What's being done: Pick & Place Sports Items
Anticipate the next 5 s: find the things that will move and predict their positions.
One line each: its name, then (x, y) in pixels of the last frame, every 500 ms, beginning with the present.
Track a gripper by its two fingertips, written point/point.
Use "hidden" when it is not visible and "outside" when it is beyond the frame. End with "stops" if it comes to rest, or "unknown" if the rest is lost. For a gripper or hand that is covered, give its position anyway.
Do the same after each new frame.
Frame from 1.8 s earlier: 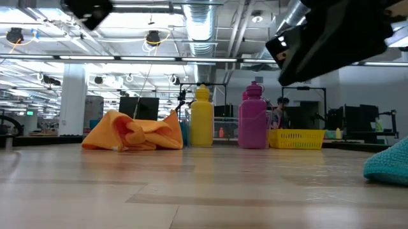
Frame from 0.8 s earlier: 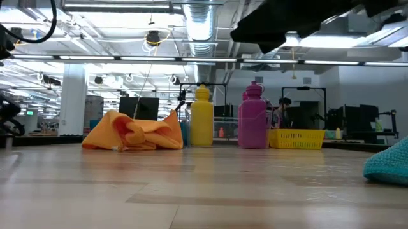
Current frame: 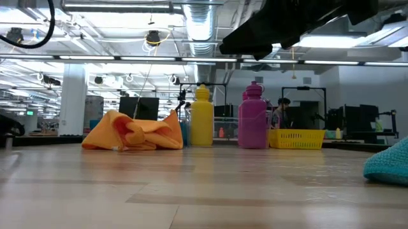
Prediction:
small red and clear plastic item: hidden hidden hidden hidden hidden hidden (182, 2) (195, 2) (202, 4) (207, 5) (209, 7)
robot's right gripper: (224, 44)/(221, 49) (224, 43)/(221, 48) (224, 43)/(221, 48) (218, 28)/(215, 35) outside outside outside outside/(199, 5) (198, 1)/(199, 9) (201, 21)/(203, 27) (203, 27)/(205, 33)

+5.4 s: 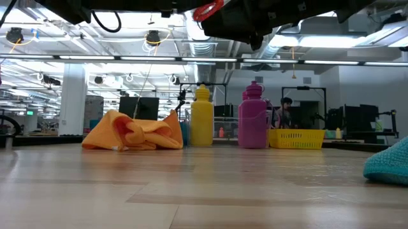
small red and clear plastic item: (210, 8) (211, 7) (212, 7) (212, 8) (216, 16) (231, 30) (261, 43) hidden hidden hidden hidden
robot's right gripper: (202, 26)/(205, 32) (201, 21)/(203, 27) (202, 24)/(202, 24) (203, 27)/(203, 27) (204, 30)/(204, 30) (227, 42)/(227, 42) (265, 41)/(265, 41) (292, 90)/(292, 90) (292, 103)/(293, 103) (291, 104)/(295, 104) (284, 70)/(288, 68)

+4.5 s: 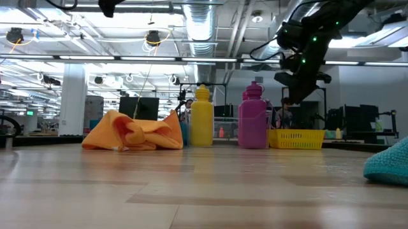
robot's left gripper: outside outside (162, 30)/(170, 24) (162, 32)/(170, 26) (160, 38)/(168, 35) (146, 34)/(155, 34) stops
robot's right gripper: (290, 104)/(295, 104) (286, 72)/(290, 70) (280, 63)/(281, 64) (237, 36)/(238, 40) (181, 83)/(185, 84) (174, 89)/(178, 90) (169, 87)/(173, 88) (158, 101)/(162, 103) (165, 108)/(169, 108) (167, 111)/(171, 111) (171, 111)/(171, 111)

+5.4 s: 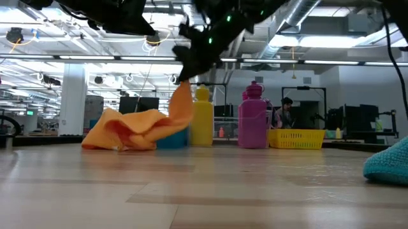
orange cloth: (140, 126) (192, 107) (225, 108) (258, 109) (265, 110) stops
robot's left gripper: (145, 32)/(154, 32) (142, 29)/(152, 28) (164, 34)/(168, 28) (192, 85)/(196, 90) (223, 107)/(228, 121) (228, 116)/(231, 127) (234, 113)/(237, 124) (235, 128)/(238, 142) (234, 131)/(236, 141) (236, 135)/(237, 140) (236, 138)/(236, 138)
robot's right gripper: (181, 83)/(181, 83) (216, 29)/(216, 29) (240, 17)/(240, 17) (240, 19)/(240, 19) (242, 23)/(242, 23) (242, 25)/(242, 25) stops

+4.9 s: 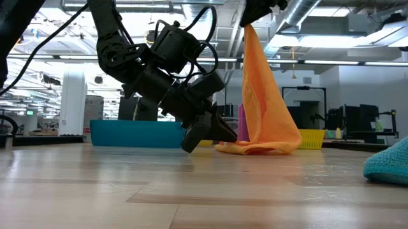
orange cloth: (265, 111) (262, 113) (246, 97) (218, 84) (195, 74) (196, 76) (198, 80) (199, 84) (198, 88) (196, 90) (192, 95)
robot's left gripper: (236, 137)/(236, 139) (232, 111)/(232, 111) (190, 39)/(190, 39) (153, 18)/(153, 18) outside (136, 8)/(136, 8) (146, 8)/(146, 8) (145, 13)/(145, 13) (138, 23)/(138, 23) (138, 24)/(138, 24) (129, 40)/(129, 40)
robot's right gripper: (242, 26)/(242, 26) (242, 26)/(242, 26) (243, 27)/(243, 27) (251, 30)/(251, 30) (264, 20)/(264, 20) (263, 20)/(263, 20) (262, 17)/(262, 17) (262, 17)/(262, 17) (262, 17)/(262, 17) (264, 34)/(264, 34) (262, 34)/(262, 34)

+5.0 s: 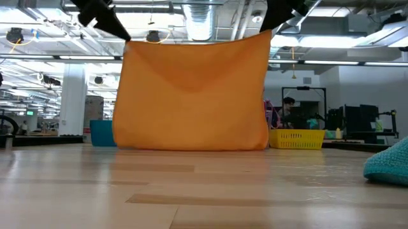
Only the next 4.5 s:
orange cloth: (192, 95) (194, 105) (193, 118) (191, 130) (196, 131) (201, 132) (206, 139) (212, 156) stops
robot's left gripper: (129, 40)/(129, 40) (114, 74)/(114, 74) (119, 72)/(119, 72) (103, 77)/(103, 77) (76, 72)/(76, 72) (71, 69)/(71, 69) (70, 108)/(70, 108) (84, 127)/(74, 118) (69, 132)/(46, 108) (24, 151)/(1, 126)
robot's right gripper: (262, 34)/(262, 34) (267, 38)/(267, 38) (274, 75)/(274, 75) (278, 81)/(278, 81) (296, 58)/(296, 58) (319, 54)/(319, 54) (336, 91)/(336, 91) (348, 91)/(335, 102) (351, 91)/(335, 104) (343, 93)/(327, 104)

